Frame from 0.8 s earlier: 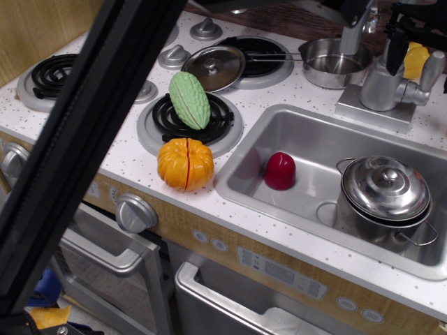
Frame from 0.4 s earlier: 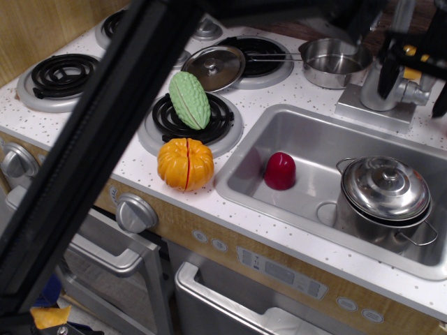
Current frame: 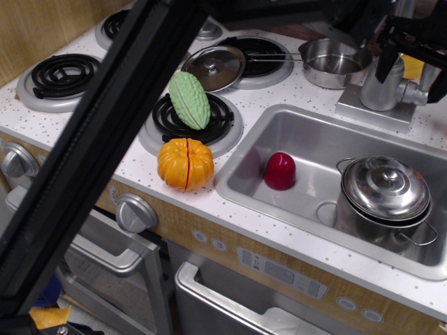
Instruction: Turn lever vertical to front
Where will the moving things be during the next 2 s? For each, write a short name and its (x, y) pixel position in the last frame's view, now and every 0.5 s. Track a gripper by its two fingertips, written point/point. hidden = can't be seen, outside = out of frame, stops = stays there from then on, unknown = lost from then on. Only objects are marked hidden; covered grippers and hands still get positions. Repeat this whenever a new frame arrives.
black robot gripper: (381, 82)/(432, 103) (400, 75)/(441, 95) (412, 72)/(446, 90) (414, 75)/(445, 89) (416, 79)/(443, 88)

